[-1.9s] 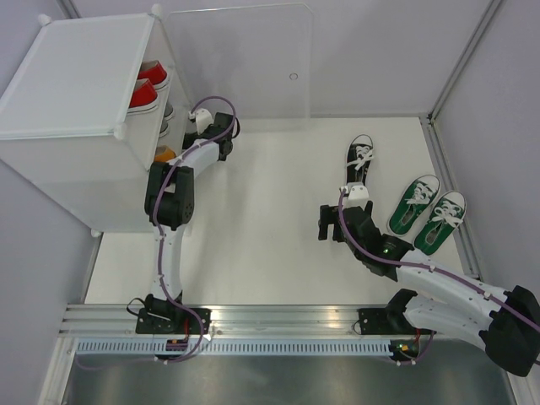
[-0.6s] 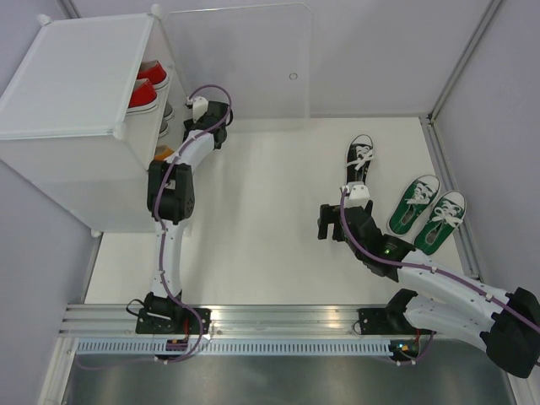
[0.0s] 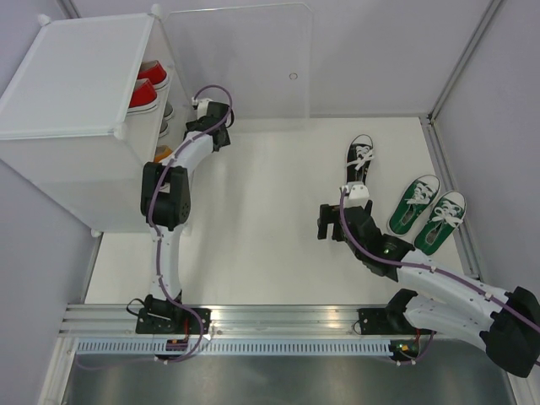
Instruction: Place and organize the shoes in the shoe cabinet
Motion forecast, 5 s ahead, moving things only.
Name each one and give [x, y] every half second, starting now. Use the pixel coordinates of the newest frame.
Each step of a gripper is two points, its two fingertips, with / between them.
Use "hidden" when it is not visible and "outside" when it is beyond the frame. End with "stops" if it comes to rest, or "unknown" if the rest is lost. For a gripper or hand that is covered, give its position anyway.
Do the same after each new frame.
black sneaker: [359, 165] [359, 165] [359, 165] [359, 165] [358, 166] [357, 166] [351, 165] [293, 174] [249, 184] [243, 186] [243, 187]
robot's left gripper: [200, 148]/[219, 143] [288, 165]/[310, 169] [304, 177]/[327, 181] [267, 194]/[293, 197] [254, 205]/[280, 209] [250, 205]/[276, 209] [249, 206]/[274, 210] [232, 207]/[258, 209] [223, 210]/[249, 212] [245, 198]/[270, 204] [262, 186]/[283, 194]
robot's right gripper: [319, 220]/[347, 217] [336, 206]/[364, 208] [364, 189]/[392, 201] [368, 173]/[387, 182] [362, 175]/[380, 182] [364, 165]/[384, 173] [358, 181]/[368, 184] [309, 179]/[309, 179] [255, 187]/[267, 177] [312, 159]/[343, 154] [341, 194]/[371, 197]

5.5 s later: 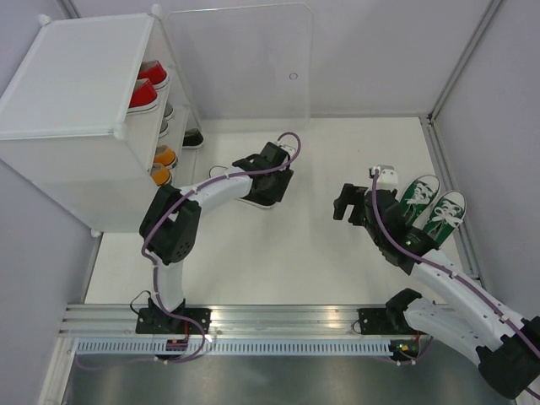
black sneaker: [242, 187] [240, 189] [213, 177] [191, 159] [181, 157] [175, 160] [175, 160] hidden hidden hidden hidden
robot's left gripper: [268, 191]/[281, 197] [272, 194]/[275, 195] [245, 178]/[245, 178] [223, 153]/[223, 153] [214, 157]/[214, 157] [195, 154]/[206, 156] [194, 140]/[221, 141] [203, 168]/[222, 157] [195, 170]/[209, 157] [193, 162]/[201, 155] [199, 165]/[216, 153]
robot's right gripper: [336, 201]/[365, 204] [334, 204]/[363, 206] [333, 205]/[362, 206] [332, 206]/[361, 207] [331, 207]/[361, 208] [331, 208]/[360, 209] [331, 207]/[360, 208] [328, 209]/[357, 209] stops

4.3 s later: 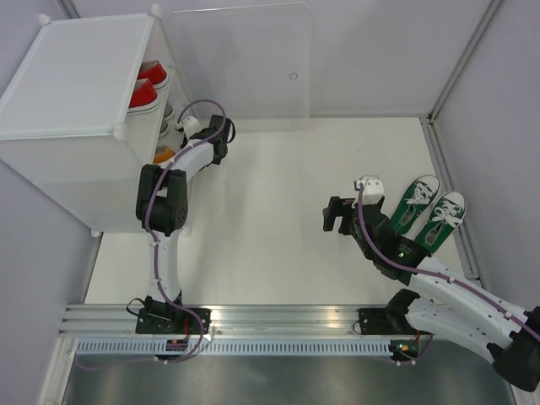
robot's left gripper: [194, 164]/[203, 156] [194, 163]/[210, 150] [215, 157]/[235, 149] [204, 154]/[223, 148] [198, 154]/[217, 148] [212, 146]/[234, 142] [213, 136]/[234, 133] [199, 139]/[220, 135] [197, 139]/[219, 136] [216, 144]/[241, 142] [200, 191]/[227, 188]
robot's right gripper: [325, 209]/[354, 208] [325, 210]/[354, 208] [325, 210]/[354, 208] [325, 210]/[355, 209] [325, 210]/[354, 208] [325, 210]/[354, 209] [324, 212]/[353, 210] [323, 213]/[352, 211] [323, 213]/[352, 211] [325, 211]/[355, 210] [369, 203]/[399, 213]

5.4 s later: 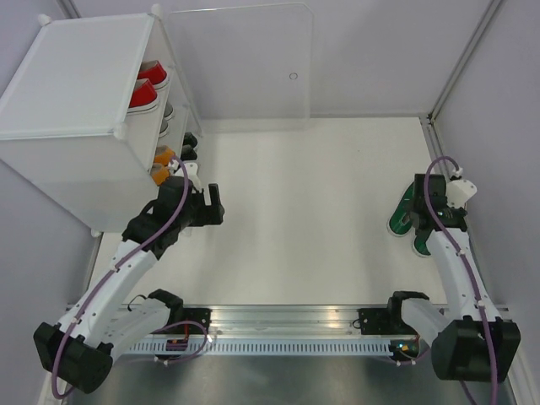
green sneaker: [413, 205] [413, 205] [413, 205] [380, 198] [275, 209] [271, 213] stops
green sneaker: [440, 223] [439, 223] [437, 222] [403, 207] [302, 204] [297, 207] [294, 209] stops
robot's left gripper: [195, 210]/[222, 209] [195, 213]/[222, 213] [196, 213]/[223, 213] [195, 213]/[222, 214] [194, 213]/[221, 214] [199, 213]/[226, 215] [224, 221]/[248, 227] [279, 206]/[302, 217] [317, 217]/[334, 233] [317, 225]/[328, 239] [311, 232]/[318, 241]
robot's right gripper: [417, 209]/[436, 227] [433, 232]/[445, 254] [433, 239]/[438, 247] [415, 226]/[415, 226] [316, 219]/[316, 219] [310, 218]/[310, 218] [306, 210]/[327, 203] [355, 182]/[385, 190] [383, 204]/[409, 220] stops

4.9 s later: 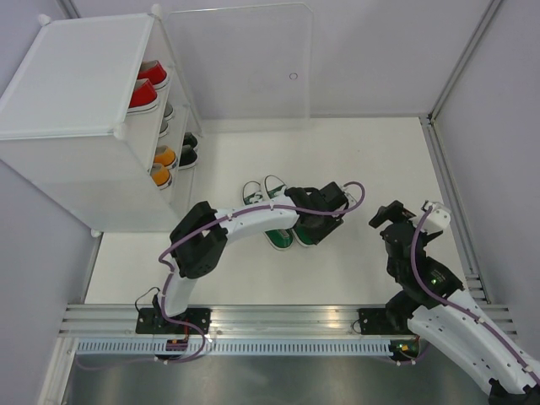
green sneaker: [291, 210] [290, 210] [280, 184] [227, 176] [219, 173] [226, 173] [197, 180] [176, 178] [175, 180] hidden hidden
robot's left gripper: [311, 231]/[318, 240] [315, 235]/[318, 239] [312, 217]/[312, 217] [254, 181]/[255, 181] [260, 182]/[260, 182] [265, 179]/[266, 179] [233, 177]/[234, 177] [208, 172]/[209, 172] [192, 165]/[207, 166] [199, 166]/[225, 162] [194, 187]/[214, 173]
robot's right gripper: [382, 207]/[408, 223] [385, 209]/[410, 225] [386, 210]/[410, 226] [389, 209]/[412, 226] [385, 209]/[408, 225] [381, 210]/[405, 225] [379, 210]/[402, 225] [376, 211]/[400, 225] [372, 211]/[396, 224] [368, 211]/[393, 223] [361, 212]/[386, 223]

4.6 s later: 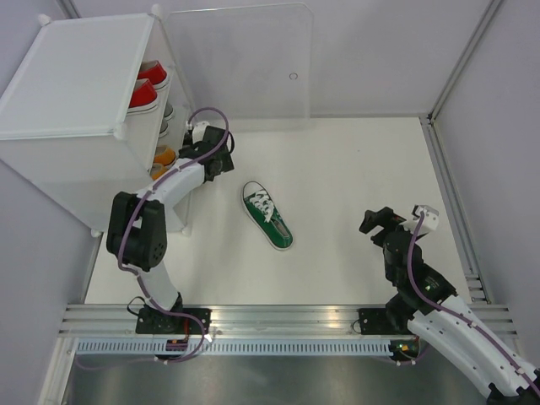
green sneaker: [267, 215] [267, 215] [267, 215] [267, 215] [267, 215] [267, 215] [267, 215] [267, 215] [267, 215] [264, 213] [231, 197]
robot's left gripper: [196, 174]/[221, 166] [193, 188]/[212, 173] [191, 182]/[202, 172] [189, 183]/[200, 174] [203, 181]/[221, 171] [240, 189]/[264, 189] [281, 217]/[299, 226] [287, 236]/[301, 247] [285, 239]/[292, 246] [287, 240]/[288, 241] [260, 210]/[261, 210]
robot's right gripper: [368, 211]/[392, 223] [360, 212]/[385, 223] [358, 214]/[382, 223] [358, 214]/[382, 223] [356, 214]/[380, 223] [355, 214]/[379, 223] stops

